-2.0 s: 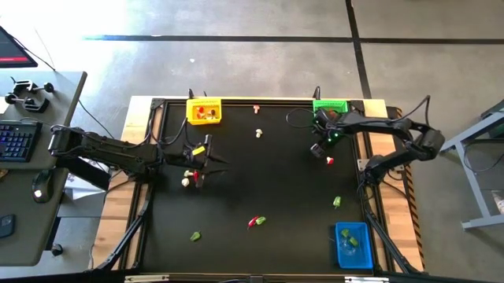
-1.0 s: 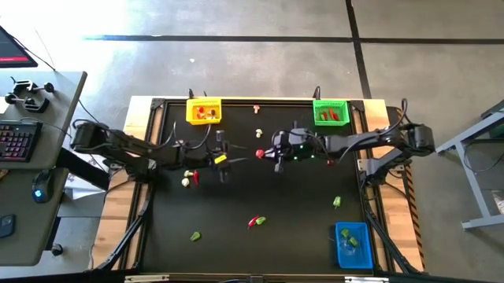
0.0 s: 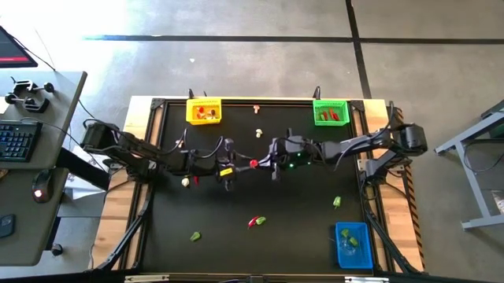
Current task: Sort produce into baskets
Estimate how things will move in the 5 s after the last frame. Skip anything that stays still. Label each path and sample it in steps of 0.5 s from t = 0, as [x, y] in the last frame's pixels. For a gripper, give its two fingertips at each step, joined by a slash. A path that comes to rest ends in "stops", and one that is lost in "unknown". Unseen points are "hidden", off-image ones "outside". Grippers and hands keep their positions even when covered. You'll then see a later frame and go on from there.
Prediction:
red-capped mushroom: [254, 164] [254, 163] [249, 152] hidden hidden hidden [199, 110] stops
left gripper: [254, 159]/[253, 167] [254, 161]/[253, 165] [239, 141]/[239, 144] [209, 115]/[211, 118] [200, 110]/[204, 112] [206, 108]/[212, 112] [214, 138]/[212, 143] [198, 167]/[193, 171] [194, 170]/[188, 174] [193, 171]/[187, 175] [191, 171]/[188, 175]
right gripper: [257, 162]/[257, 166] [255, 161]/[256, 167] [256, 154]/[256, 161] [259, 149]/[257, 157] [259, 147]/[256, 156] [258, 146]/[255, 156] [258, 146]/[255, 156] [257, 147]/[255, 156] [257, 153]/[254, 162] stops

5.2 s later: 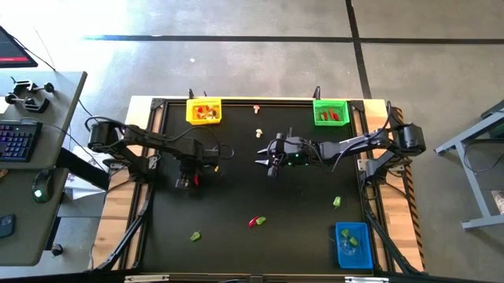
white mushroom: [259, 133] [259, 133] [259, 133] [259, 133] [259, 133] hidden hidden [217, 119] [213, 117] stops
left gripper: [190, 171]/[188, 175] [195, 153]/[194, 156] [208, 117]/[211, 120] [205, 112]/[211, 116] [210, 107]/[216, 113] [212, 116]/[215, 121] [209, 135]/[209, 138] stops
right gripper: [257, 153]/[254, 162] [257, 153]/[254, 162] [257, 153]/[254, 162] [260, 147]/[258, 156] [261, 137]/[258, 145] [261, 132]/[256, 138] [261, 130]/[256, 134] [231, 122]/[229, 126] [213, 115]/[210, 119] stops

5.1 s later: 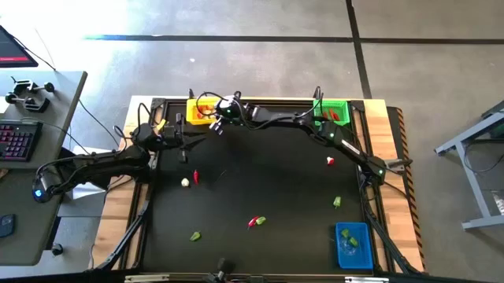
green pepper: [261, 220] [261, 220] [261, 220] [261, 220] [263, 220] [274, 220] hidden hidden hidden hidden [354, 233]
right gripper: [214, 112]/[209, 120] [242, 127]/[238, 136] [257, 170]/[258, 178] [266, 211]/[271, 218] [262, 216]/[266, 223] [273, 217]/[276, 222] [309, 223]/[312, 227] [351, 232]/[355, 234] [351, 232]/[357, 234] [350, 230]/[357, 234] [340, 220]/[347, 225]

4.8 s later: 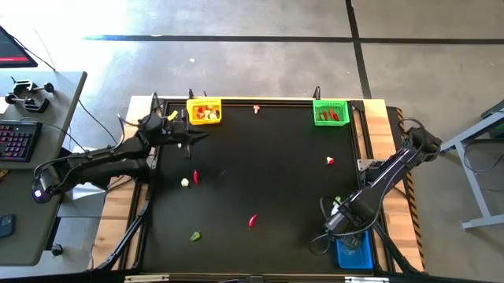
small red-capped mushroom: [330, 160] [330, 160] hidden hidden hidden [251, 131] [220, 114] hidden hidden hidden [206, 108]
left gripper: [209, 133]/[209, 135] [212, 133]/[212, 134] [213, 133]/[213, 135] [211, 133]/[211, 135] [208, 131]/[208, 133] [204, 127]/[204, 129] [201, 123]/[201, 126] [200, 123]/[200, 125] [200, 126]/[200, 128] [201, 130]/[201, 133] [202, 136]/[202, 138]
right gripper: [350, 230]/[357, 233] [333, 191]/[337, 198] [328, 165]/[329, 172] [321, 157]/[321, 161] [291, 147]/[290, 151] [251, 129]/[250, 133] [220, 113]/[218, 117] [211, 109]/[209, 113] [211, 109]/[209, 114] [211, 110]/[209, 115] [224, 114]/[222, 119]

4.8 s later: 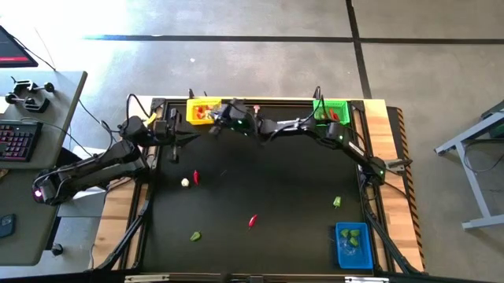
left gripper: [201, 133]/[201, 135] [204, 140]/[204, 143] [208, 151]/[206, 153] [206, 168]/[202, 171] [203, 175]/[197, 178] [203, 180]/[196, 184] [217, 193]/[211, 198] [237, 210]/[229, 216] [250, 218]/[242, 224] [254, 219]/[247, 225] [254, 220]/[249, 224]
right gripper: [211, 111]/[209, 116] [245, 120]/[243, 123] [270, 127]/[269, 129] [275, 130]/[275, 131] [275, 130]/[275, 131] [275, 130]/[274, 132] [274, 130]/[274, 132] [274, 134]/[274, 136] [274, 141]/[273, 142] [274, 146]/[274, 148] [277, 156]/[277, 158]

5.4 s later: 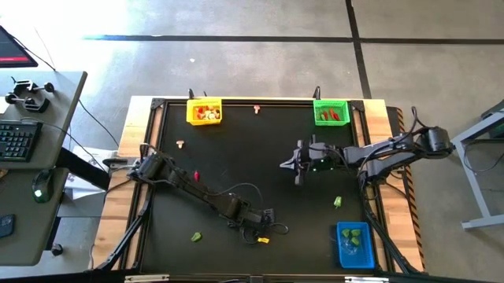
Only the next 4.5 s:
red chili pepper: hidden hidden hidden [286, 172] [301, 140] [317, 122] [324, 116] stops
left gripper: [254, 220]/[250, 223] [258, 213]/[255, 217] [271, 198]/[268, 201] [288, 170]/[285, 173] [302, 138]/[300, 141] [319, 122]/[318, 125] [326, 115]/[325, 118] [325, 113]/[324, 117] [323, 111]/[324, 115] [321, 109]/[324, 115]
right gripper: [280, 164]/[280, 167] [280, 165]/[280, 167] [285, 161]/[285, 163] [295, 155]/[295, 157] [304, 156]/[304, 157] [308, 161]/[307, 162] stops

